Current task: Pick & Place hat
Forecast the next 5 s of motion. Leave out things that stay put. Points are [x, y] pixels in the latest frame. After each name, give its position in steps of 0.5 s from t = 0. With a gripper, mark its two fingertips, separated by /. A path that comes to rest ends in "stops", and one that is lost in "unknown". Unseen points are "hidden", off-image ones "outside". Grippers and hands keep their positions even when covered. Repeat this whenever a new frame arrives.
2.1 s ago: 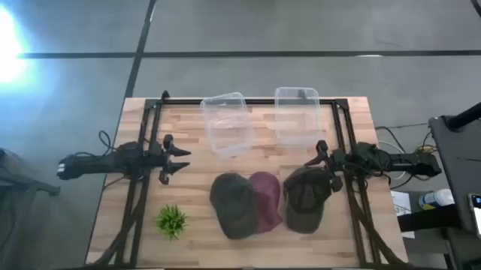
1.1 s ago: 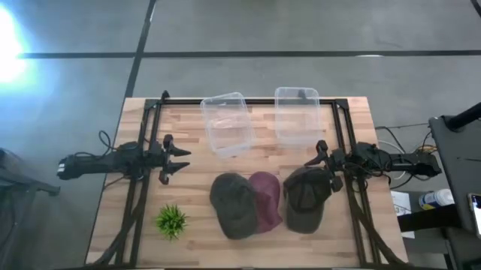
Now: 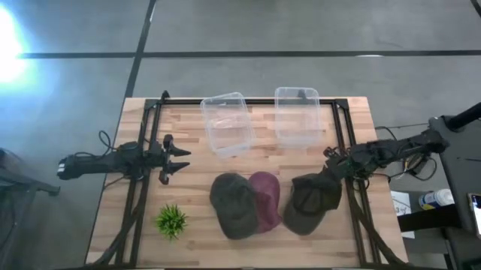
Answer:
black cap: [311, 201] [311, 202] [310, 203] [306, 194] [303, 161] [301, 122] [298, 102] [293, 110] [289, 115] stops
dark grey cap: [234, 205] [234, 205] [234, 205] [234, 205] [227, 212] [218, 220] [212, 224] stops
maroon cap: [261, 202] [261, 202] [261, 202] [261, 202] [253, 214] [243, 228] [238, 237] stops
robot's left gripper: [191, 155]/[190, 164] [191, 155]/[190, 164] [191, 155]/[190, 164] [191, 155]/[190, 164] [191, 155]/[190, 164] [190, 155]/[190, 164] [191, 155]/[190, 164] [191, 155]/[190, 164] [191, 155]/[190, 164] [188, 151]/[185, 155] [186, 159]/[181, 158]
robot's right gripper: [310, 183]/[311, 184] [308, 222]/[318, 221] [313, 219]/[324, 219] [305, 209]/[314, 209] [303, 208]/[303, 208] [315, 153]/[315, 153] [329, 104]/[329, 104] [303, 123]/[304, 123] [291, 118]/[299, 114] [263, 170]/[268, 166] [232, 213]/[238, 211]

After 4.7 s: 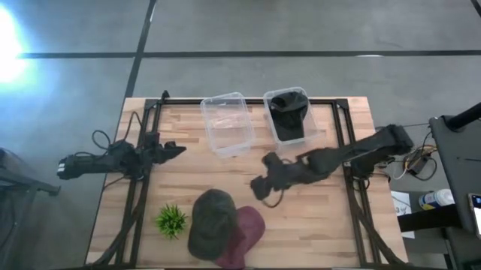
dark grey cap: [212, 224] [212, 224] [212, 224] [215, 222] [218, 221] [205, 219] [202, 221] [206, 221] [211, 220] [234, 213] [282, 139]
maroon cap: [238, 237] [238, 237] [236, 238] [239, 234] [242, 231] [231, 225] [228, 222] [229, 222] [230, 221] [260, 212] [299, 209]
robot's left gripper: [186, 150]/[182, 152] [190, 170]/[187, 170] [186, 203]/[185, 205] [191, 208]/[191, 212] [204, 208]/[204, 214] [206, 213]/[206, 220] [212, 217]/[211, 223] [214, 210]/[214, 218] [216, 209]/[215, 216] [212, 209]/[210, 216] [205, 189]/[203, 197]
robot's right gripper: [252, 187]/[257, 184] [228, 221]/[233, 220] [217, 247]/[223, 246] [230, 238]/[238, 236] [233, 232]/[240, 231] [217, 220]/[224, 219] [204, 215]/[209, 211] [219, 224]/[225, 220] [212, 225]/[216, 222] [232, 225]/[232, 225] [274, 156]/[274, 156]

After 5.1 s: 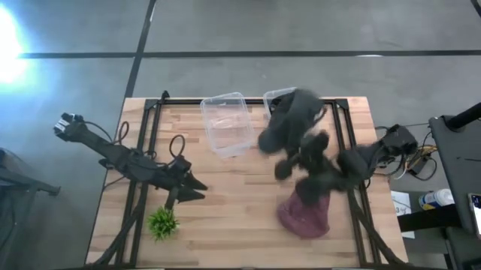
dark grey cap: [292, 121] [293, 103] [289, 107] [284, 110] [281, 112] [278, 114] stops
maroon cap: [306, 208] [306, 208] [306, 208] [306, 208] [306, 208] [306, 208] [305, 208] [296, 205] [283, 197] [280, 195] [279, 196]
robot's left gripper: [206, 189]/[204, 196] [211, 186]/[210, 194] [212, 177]/[212, 184] [211, 162]/[213, 168] [211, 161]/[213, 167] [213, 168]/[215, 175] [212, 172]/[214, 179] [211, 172]/[213, 180] [215, 174]/[217, 182] [245, 178]/[248, 185] [265, 191]/[268, 197]
robot's right gripper: [282, 140]/[282, 140] [294, 113]/[294, 113] [294, 104]/[294, 104] [291, 126]/[292, 126] [304, 122]/[308, 117] [326, 160]/[332, 155] [310, 209]/[316, 205] [277, 223]/[283, 219] [255, 189]/[260, 185] [306, 187]/[314, 186] [309, 183]/[316, 182]

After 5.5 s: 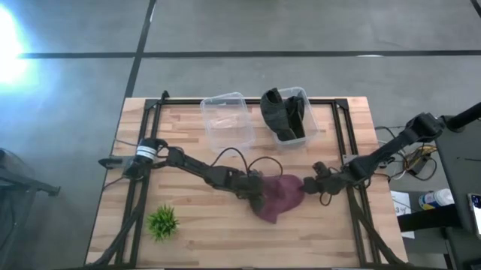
maroon cap: [277, 197] [274, 198] [265, 192] [250, 143] [235, 123] [232, 125] stops
robot's left gripper: [259, 193]/[264, 199] [260, 192]/[264, 198] [260, 185]/[265, 191] [230, 157]/[232, 166] [208, 145]/[211, 154] [207, 149]/[209, 159] [216, 154]/[216, 164] [211, 162]/[207, 170] [201, 164]/[195, 173] [197, 167]/[192, 174] [199, 172]/[194, 179]
robot's right gripper: [298, 189]/[303, 189] [289, 192]/[292, 191] [282, 193]/[282, 193] [270, 158]/[270, 158] [245, 124]/[245, 124] [234, 125]/[238, 122] [271, 138]/[273, 129] [302, 157]/[303, 149] [307, 169]/[304, 162] [310, 164]/[308, 158] [305, 169]/[303, 163]

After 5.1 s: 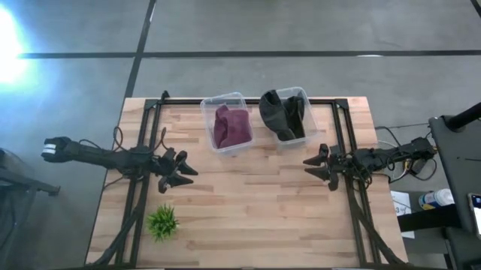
robot's left gripper: [197, 173]/[193, 181] [192, 168]/[189, 175] [186, 163]/[181, 170] [186, 163]/[182, 170] [187, 163]/[182, 170] [187, 163]/[182, 170] [187, 163]/[182, 170] [187, 163]/[182, 170] [187, 163]/[182, 170] [190, 155]/[189, 164] [190, 154]/[189, 164]
robot's right gripper: [305, 169]/[303, 163] [305, 153]/[305, 147] [305, 148]/[306, 142] [305, 148]/[306, 142] [305, 148]/[306, 142] [305, 157]/[305, 149] [306, 169]/[305, 160] stops

